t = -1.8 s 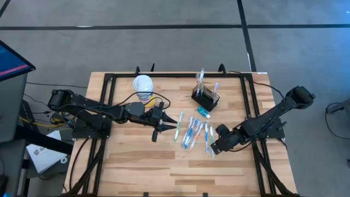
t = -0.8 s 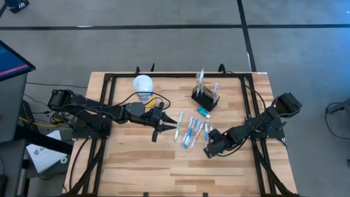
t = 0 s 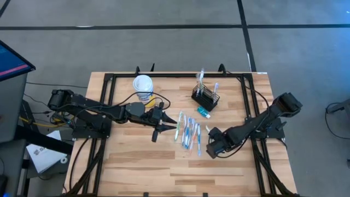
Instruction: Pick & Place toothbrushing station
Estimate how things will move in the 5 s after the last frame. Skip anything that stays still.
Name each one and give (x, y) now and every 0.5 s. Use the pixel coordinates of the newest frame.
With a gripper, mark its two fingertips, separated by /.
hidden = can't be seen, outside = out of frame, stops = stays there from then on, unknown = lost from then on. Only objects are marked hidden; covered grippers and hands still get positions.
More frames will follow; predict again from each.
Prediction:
green and white toothbrush: (212, 141) (207, 137) (201, 134) (193, 132) (190, 132) (189, 132) (188, 132) (187, 132) stops
robot's left gripper: (177, 124)/(176, 128) (177, 124)/(176, 128) (177, 124)/(176, 128) (176, 124)/(176, 129) (178, 123)/(178, 129) (179, 119)/(180, 124) (179, 119)/(180, 123) (179, 119)/(179, 121) (179, 121)/(179, 121) stops
robot's right gripper: (217, 145)/(217, 145) (213, 140)/(213, 140) (208, 140)/(208, 140) (200, 139)/(200, 139) (197, 138)/(197, 138) (195, 139)/(195, 139) (193, 140)/(193, 140) (192, 140)/(192, 140) stops

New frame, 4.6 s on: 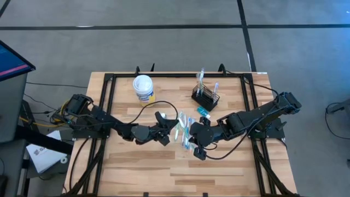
green and white toothbrush: (185, 131) (184, 132) (183, 132) (176, 129) (176, 127) stops
robot's right gripper: (190, 142)/(190, 142) (190, 142)/(190, 141) (197, 138)/(197, 135) (202, 132)/(202, 129) (192, 131)/(193, 128) (187, 127)/(188, 124) (185, 126)/(186, 123) (180, 130)/(181, 122) (178, 130)/(179, 120) (168, 130)/(169, 122) (170, 131)/(170, 128)

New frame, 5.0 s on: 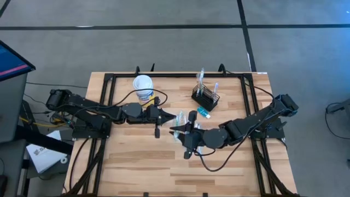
green and white toothbrush: (177, 126) (177, 126) (187, 115) (197, 105) (206, 97) (212, 95) (215, 93) (217, 92) stops
robot's right gripper: (170, 131)/(170, 128) (171, 127)/(171, 127) (177, 119)/(177, 119) (189, 106)/(189, 106) (201, 94)/(201, 94) (209, 87)/(209, 87) (212, 85)/(212, 85) (215, 85)/(215, 85) (216, 86)/(216, 86) (216, 89)/(216, 89) (216, 90)/(217, 90)

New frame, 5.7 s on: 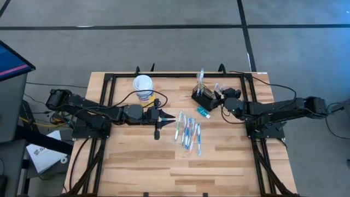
robot's right gripper: (214, 91)/(219, 89) (215, 91)/(219, 89) (217, 93)/(221, 91) (216, 98)/(219, 96) (213, 107)/(216, 105) (211, 115)/(214, 113) (209, 118)/(213, 115) (206, 119)/(211, 116) (206, 119)/(211, 115) (206, 118)/(209, 116) (206, 120)/(208, 118)

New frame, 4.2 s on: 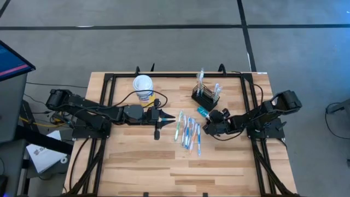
teal toothpaste tube: (203, 112) (203, 113) (201, 117) (197, 115) (190, 124) stops
robot's left gripper: (175, 118)/(176, 120) (175, 118)/(175, 120) (175, 118)/(175, 120) (175, 119)/(175, 122) (176, 122)/(176, 127) (178, 121)/(177, 129) (185, 120)/(185, 127) (187, 119)/(187, 124) stops
robot's right gripper: (206, 118)/(210, 115) (207, 118)/(209, 116) (205, 121)/(206, 120) (202, 121)/(203, 120) (195, 129)/(196, 126) (195, 131)/(196, 128) (195, 131)/(195, 128) (195, 131)/(195, 128) (195, 130)/(195, 128) (195, 132)/(196, 128) (199, 133)/(199, 129)

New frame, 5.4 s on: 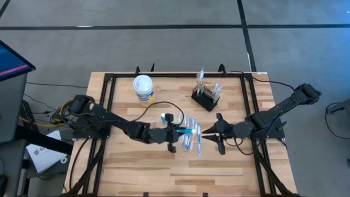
teal toothpaste tube: (187, 131) (178, 130) stops
robot's left gripper: (186, 128)/(186, 130) (177, 130)/(177, 133) stops
robot's right gripper: (202, 137)/(202, 133) (200, 136)/(200, 134) (190, 137)/(190, 135) (185, 139)/(184, 132) (184, 139)/(184, 128) (184, 138)/(184, 128) (182, 136)/(182, 126) (178, 136)/(178, 130) stops

